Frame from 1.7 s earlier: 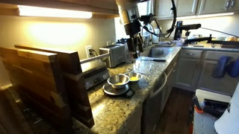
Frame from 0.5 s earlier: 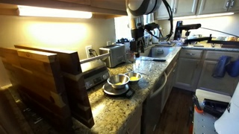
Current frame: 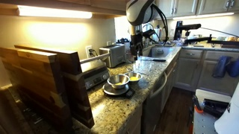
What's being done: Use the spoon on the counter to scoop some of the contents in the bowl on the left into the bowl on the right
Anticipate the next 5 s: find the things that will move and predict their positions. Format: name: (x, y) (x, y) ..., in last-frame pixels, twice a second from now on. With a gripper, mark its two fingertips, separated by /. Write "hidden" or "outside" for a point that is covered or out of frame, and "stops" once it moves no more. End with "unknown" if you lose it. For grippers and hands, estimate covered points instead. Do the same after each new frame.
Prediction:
gripper: (141, 55)/(136, 60) (141, 55)/(136, 59) (141, 55)/(136, 59) (141, 60)/(136, 65) (140, 63)/(136, 68) (140, 65)/(135, 70) (140, 68)/(135, 72) (138, 69)/(134, 73) (136, 70)/(134, 73) (136, 71)/(136, 72) (137, 72)/(137, 72)

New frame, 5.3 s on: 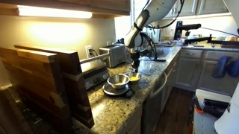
metal spoon: (139, 72) (137, 67) (137, 73) stops
gripper: (137, 71)/(137, 72) (135, 67)/(135, 67) (137, 61)/(137, 62) (137, 61)/(137, 61) (136, 64)/(134, 66) (138, 65)/(134, 69) (139, 67)/(135, 70) (140, 71)/(136, 74) (139, 71)/(135, 74) (139, 69)/(135, 73) (139, 68)/(135, 72)

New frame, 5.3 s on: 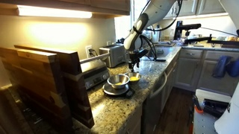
gripper: (138, 67)/(133, 71) (138, 68)/(132, 71) (138, 68)/(132, 71) (138, 68)/(131, 71) (139, 69)/(133, 72) (140, 70)/(133, 73) (141, 71)/(135, 74) (140, 72)/(136, 74) (139, 73)/(136, 74) stops

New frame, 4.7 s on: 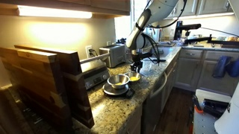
gripper: (138, 73)/(136, 74) (137, 72)/(136, 72) (136, 72)/(136, 73) (136, 68)/(136, 69) (138, 65)/(137, 66) (139, 68)/(136, 71) (138, 69)/(134, 73) (137, 71)/(135, 73) (135, 72)/(135, 73) (134, 72)/(134, 72) (134, 67)/(134, 67)

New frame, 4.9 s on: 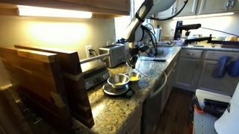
gripper: (134, 68)/(134, 68) (135, 65)/(135, 65) (138, 70)/(137, 70) (135, 69)/(133, 71) (137, 69)/(133, 73) (137, 71)/(134, 75) (137, 70)/(134, 74) (138, 68)/(135, 73) (138, 67)/(135, 72) (138, 68)/(135, 73) (136, 68)/(133, 72)

